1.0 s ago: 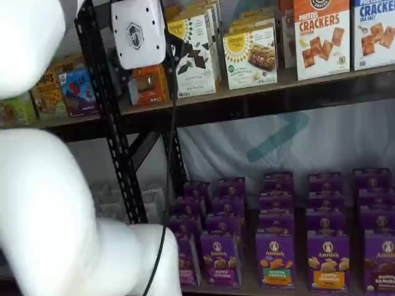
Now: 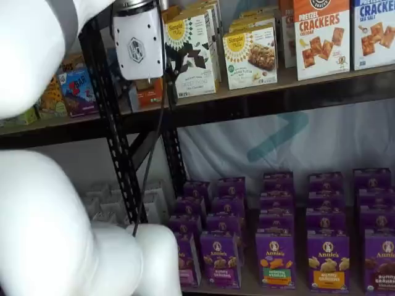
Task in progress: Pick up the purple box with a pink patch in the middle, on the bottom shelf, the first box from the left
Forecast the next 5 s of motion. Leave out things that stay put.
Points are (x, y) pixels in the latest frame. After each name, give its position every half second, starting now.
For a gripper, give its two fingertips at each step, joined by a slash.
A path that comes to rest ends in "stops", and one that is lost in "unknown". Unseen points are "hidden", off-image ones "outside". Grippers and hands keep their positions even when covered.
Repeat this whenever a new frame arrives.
gripper: (136, 107)/(171, 105) (141, 130)/(174, 129) (151, 160)/(183, 160) (156, 184)/(187, 185) (159, 204)/(188, 204) (161, 221)/(189, 221) (164, 228)/(191, 228) (163, 231)/(188, 232) (160, 240)/(185, 241) (157, 243)/(181, 244) (157, 240)/(179, 240)

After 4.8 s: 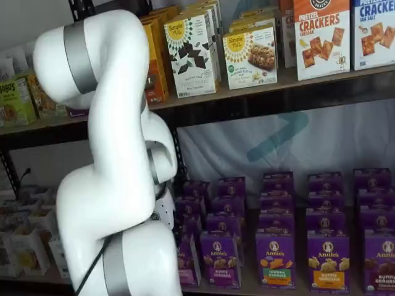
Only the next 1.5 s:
gripper: (157, 241)/(179, 241) (159, 240)/(181, 241) (165, 242)/(186, 242) (168, 239)/(189, 240)

